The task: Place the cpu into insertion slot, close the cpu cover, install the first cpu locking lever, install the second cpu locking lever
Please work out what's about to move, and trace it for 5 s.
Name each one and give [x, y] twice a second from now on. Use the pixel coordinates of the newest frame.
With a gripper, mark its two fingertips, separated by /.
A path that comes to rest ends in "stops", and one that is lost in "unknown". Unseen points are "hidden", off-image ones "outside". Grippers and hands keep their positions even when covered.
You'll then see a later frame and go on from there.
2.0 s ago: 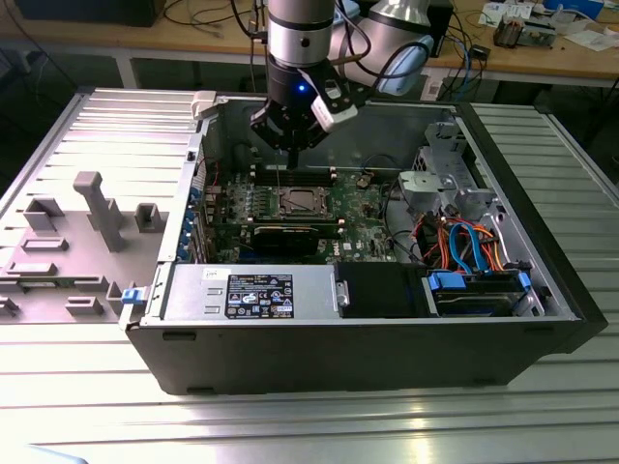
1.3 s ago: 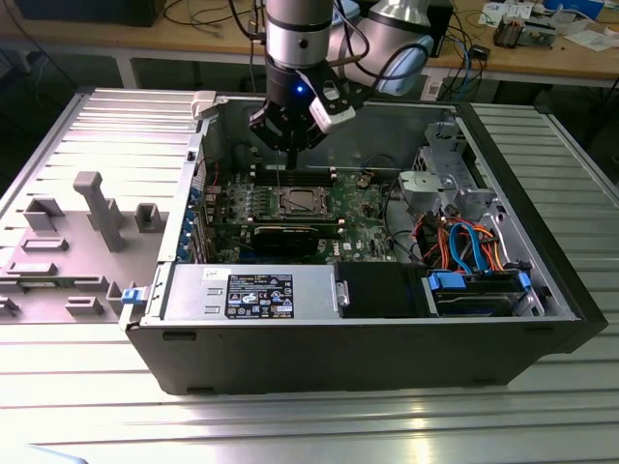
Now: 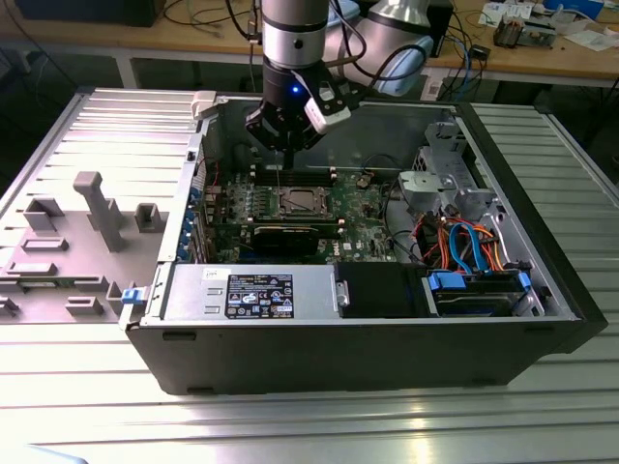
gripper: [288, 174]/[287, 174] [281, 174]/[280, 174] [276, 174]/[276, 174] [275, 174]/[275, 174] stops

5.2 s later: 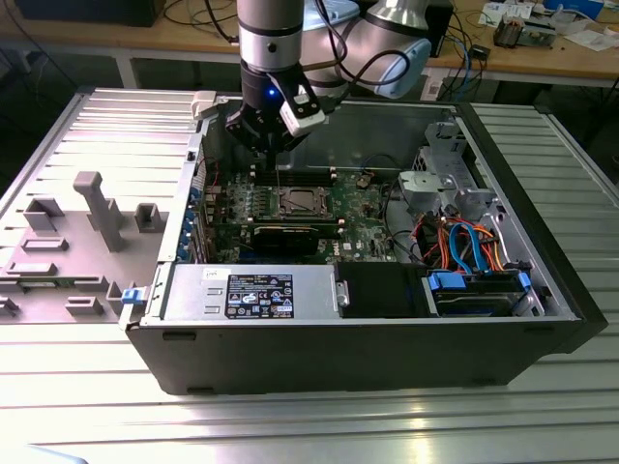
thin metal cpu locking lever: [278, 173] [278, 173] [278, 173] [278, 173] [279, 173] [280, 173] [280, 173] [280, 173] [285, 174] [293, 177] [296, 179]

